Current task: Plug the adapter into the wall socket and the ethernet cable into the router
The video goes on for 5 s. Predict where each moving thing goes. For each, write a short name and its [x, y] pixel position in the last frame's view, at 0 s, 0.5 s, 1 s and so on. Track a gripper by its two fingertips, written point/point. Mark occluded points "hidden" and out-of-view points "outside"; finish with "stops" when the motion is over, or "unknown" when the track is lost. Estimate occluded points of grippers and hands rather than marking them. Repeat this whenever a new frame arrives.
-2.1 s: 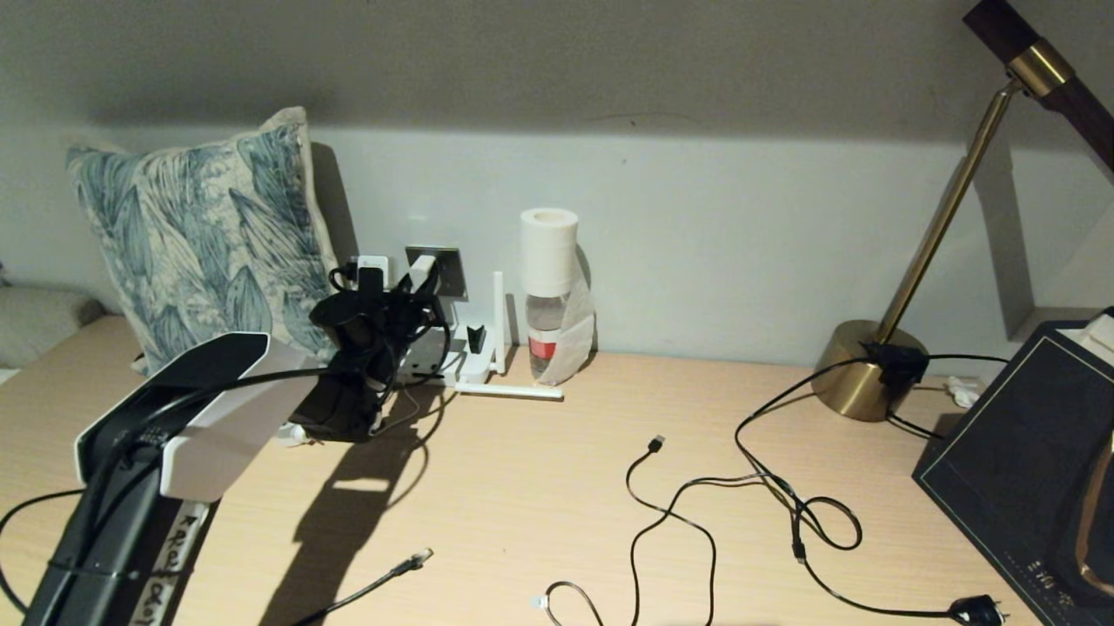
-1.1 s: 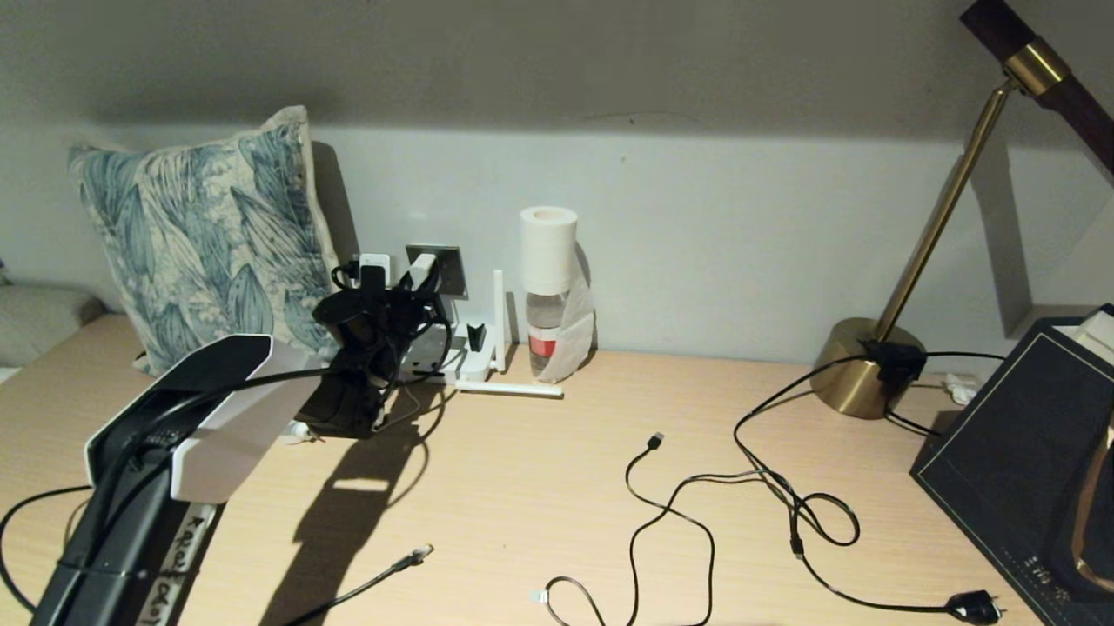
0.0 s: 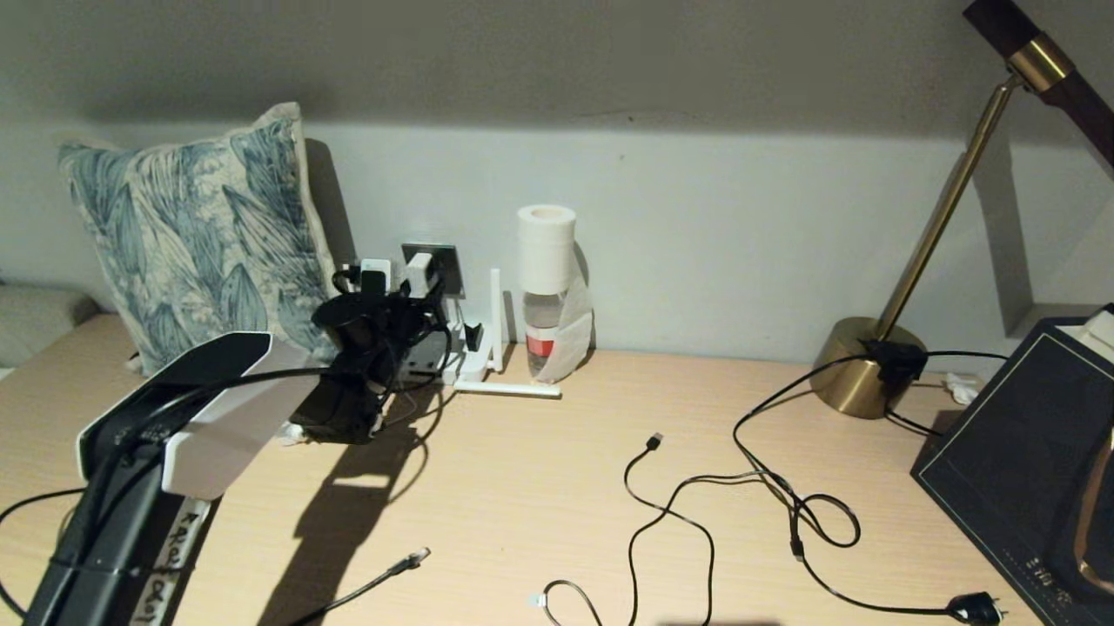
left gripper: [393, 277]/[442, 277] [384, 274]/[445, 278] [365, 250]/[431, 254] [343, 285]/[420, 312] [340, 403]/[384, 458] [348, 533]/[335, 599] [362, 568]/[349, 623] [384, 559]/[389, 614] [388, 556]/[401, 606] [395, 556]/[407, 590] [404, 558]/[409, 567]

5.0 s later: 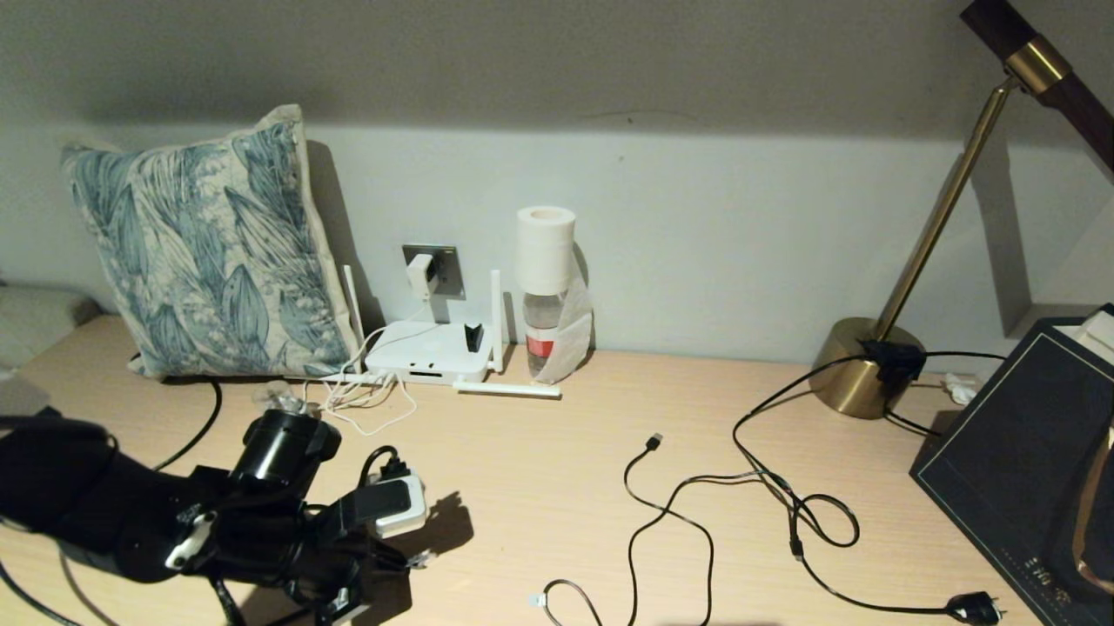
black ethernet cable: [183, 530] [211, 493] [255, 444] [287, 427] [312, 428] [338, 429] stops
left gripper: [404, 558]/[409, 567] [436, 445]/[439, 454] [483, 326]/[484, 335] [523, 298]/[523, 307] [559, 310]/[559, 319] [595, 323]/[595, 331] [595, 319]/[595, 328] [592, 318]/[592, 327] [595, 322]/[595, 330] [599, 327]/[599, 335] [602, 330]/[602, 339]
right gripper: outside outside outside outside outside [660, 344]/[668, 351] [632, 317]/[662, 330] [608, 315]/[649, 329] [602, 317]/[637, 329] [605, 318]/[627, 328] [609, 318]/[619, 327]

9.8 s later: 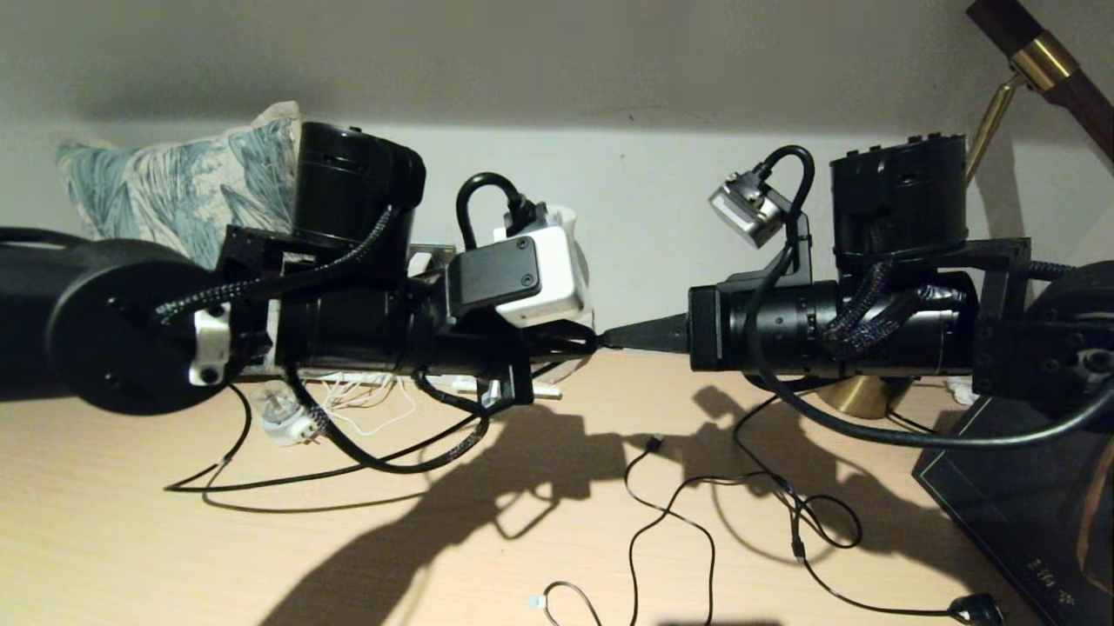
black ethernet cable: [345, 440] [345, 442] [356, 413] [369, 383] [379, 356] stops
left gripper: [599, 337]/[599, 346] [599, 341]/[599, 351] [599, 276]/[609, 332] [599, 206]/[620, 312] [597, 134]/[632, 283] [612, 127]/[640, 273] [621, 162]/[639, 249] [630, 197]/[638, 225] [634, 209]/[637, 217] [630, 184]/[640, 239] [628, 159]/[648, 265]
right gripper: [601, 334]/[606, 343] [602, 337]/[606, 344] [615, 295]/[617, 304] [629, 250]/[630, 261] [641, 210]/[641, 224] stops

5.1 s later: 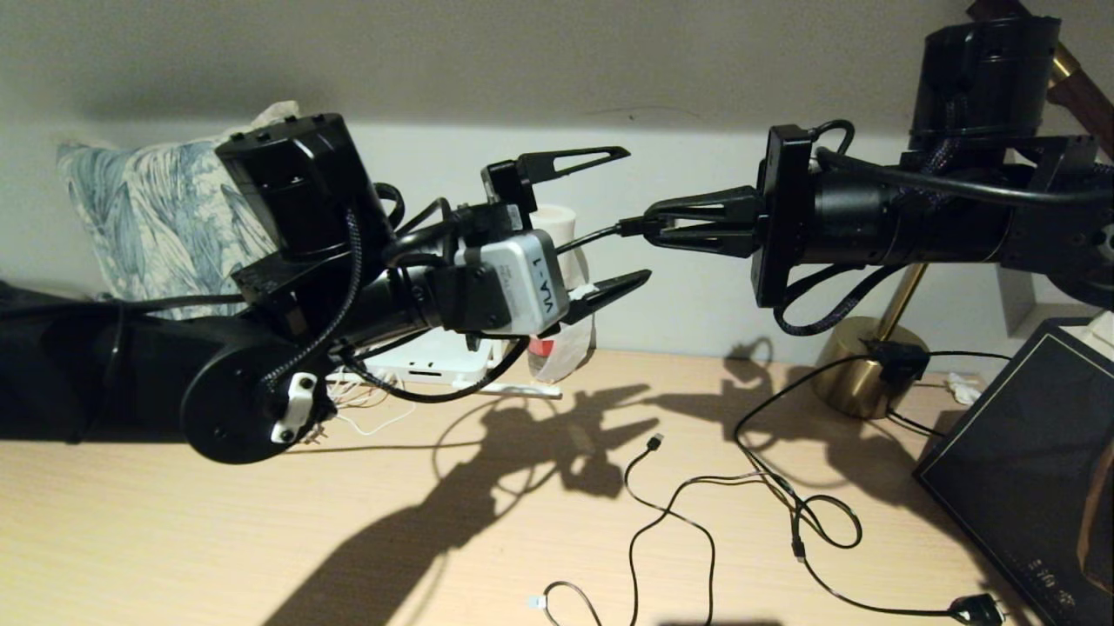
black ethernet cable: [381, 358] [381, 358] [381, 358] [382, 358] [384, 358] [385, 358] [385, 359] [376, 364] [317, 382] [252, 419] [239, 451]
left gripper: [628, 153]/[651, 271] [639, 192]/[650, 246] [647, 212]/[651, 236] [644, 200]/[651, 249] [643, 200]/[652, 254] [648, 219]/[649, 237] [648, 221]/[650, 238] [634, 226]/[637, 241] [547, 229]/[553, 241] [443, 249]/[452, 254] [429, 281]/[437, 288]
right gripper: [642, 217]/[642, 231] [643, 217]/[643, 231] [643, 218]/[643, 232] [643, 219]/[643, 233] [646, 219]/[646, 233] [649, 219]/[649, 233] [649, 214]/[649, 240] [668, 199]/[669, 258] [743, 200]/[740, 256] outside outside

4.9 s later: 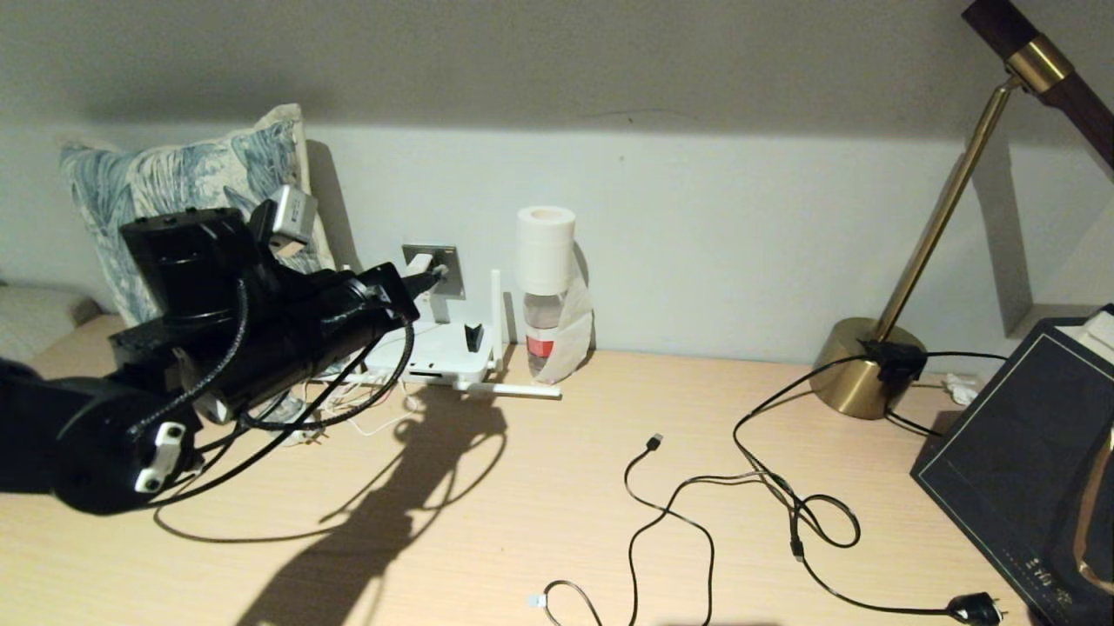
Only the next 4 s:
black ethernet cable: [244, 443] [208, 497] [189, 498] [172, 496] stops
left gripper: [432, 271]/[439, 278] [414, 346]/[424, 350] [396, 372]/[407, 375] [379, 393]/[389, 397] [385, 386]/[395, 390] stops

